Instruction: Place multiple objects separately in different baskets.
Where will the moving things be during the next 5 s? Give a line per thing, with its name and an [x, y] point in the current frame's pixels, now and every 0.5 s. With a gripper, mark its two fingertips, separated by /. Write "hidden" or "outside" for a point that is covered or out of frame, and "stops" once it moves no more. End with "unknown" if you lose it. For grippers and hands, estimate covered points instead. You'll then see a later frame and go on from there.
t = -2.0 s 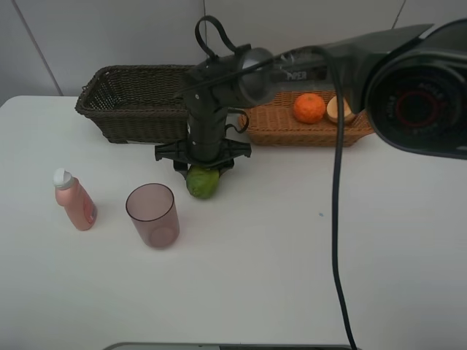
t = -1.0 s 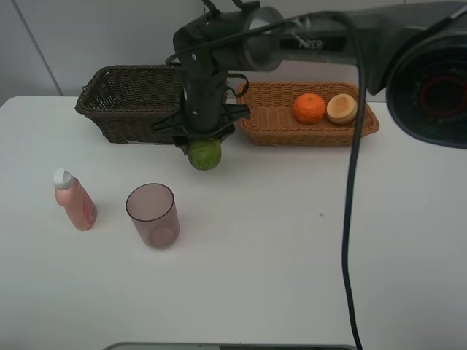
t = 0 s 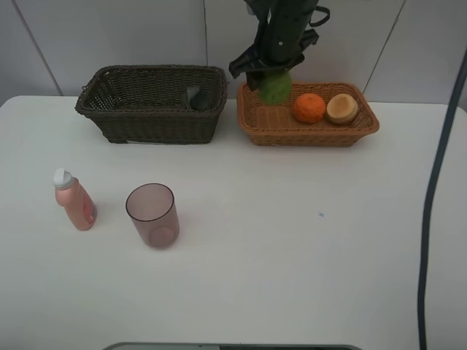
green fruit: [274, 86] [277, 90] [271, 106] [269, 110] stops
right gripper: [255, 89]/[289, 79] [259, 91]/[292, 85] [254, 105]/[287, 101] [250, 108]/[289, 100] [255, 100]/[300, 91] [315, 99]/[354, 93] [406, 109]/[435, 105] outside outside outside outside

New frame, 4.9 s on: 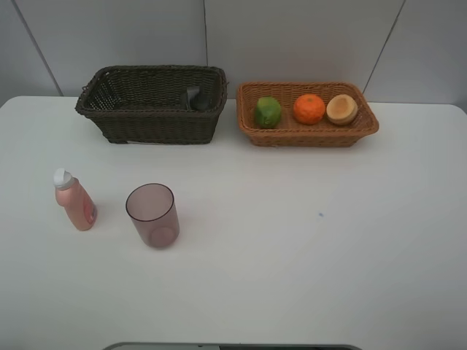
left gripper: outside outside outside outside outside [0, 177]/[30, 178] [13, 178]/[52, 179] [33, 179]/[87, 180] [43, 192]/[98, 191] [52, 202]/[105, 202] [57, 194]/[109, 195]

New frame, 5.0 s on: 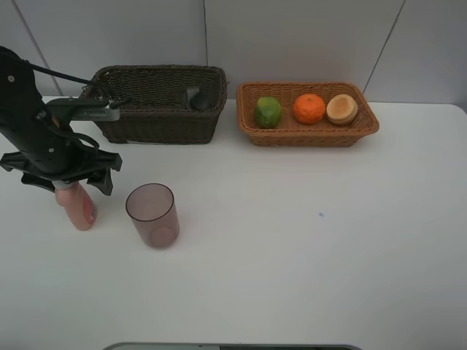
pink bottle with white cap: [75, 201] [81, 202] [80, 186] [80, 117] [90, 63] [113, 82] [136, 101] [139, 101] [142, 97] stops
left gripper: [57, 193]/[109, 195] [69, 196]/[97, 199] [67, 180]/[97, 183] [65, 109]/[98, 113] [75, 55]/[106, 59] [100, 75]/[126, 77] [125, 96]/[146, 96] [124, 94]/[150, 94] [118, 87]/[157, 86] [103, 60]/[145, 61] [94, 54]/[139, 60]

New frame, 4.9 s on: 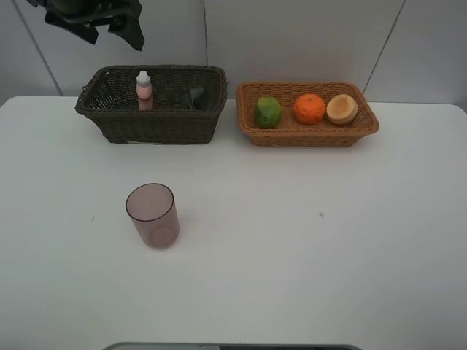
translucent mauve cup: [153, 215] [153, 215] [153, 215] [153, 215] [153, 215] [151, 213] [149, 207] [148, 206] [150, 195] [152, 175] [133, 100]
left gripper: [94, 44]/[140, 50] [91, 107]/[131, 113] [104, 140]/[140, 159] [116, 167]/[143, 190] [131, 192]/[147, 209] [139, 201]/[150, 216] [141, 203]/[146, 210] [142, 203]/[145, 209] [142, 193]/[146, 197] [142, 175]/[147, 177] [115, 108]/[120, 106]

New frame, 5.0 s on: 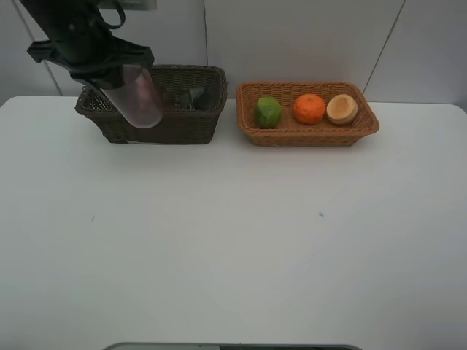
translucent mauve cup: [131, 94] [69, 72] [93, 75] [103, 84] [106, 82] [113, 93] [118, 96] stops
left gripper: [113, 103]/[118, 100] [49, 82]/[56, 80] [76, 82]/[82, 79] [87, 91]/[93, 88] [91, 88]/[97, 86] [92, 96]/[106, 94] [77, 88]/[117, 90] [65, 69]/[109, 72] [51, 50]/[100, 53] outside outside

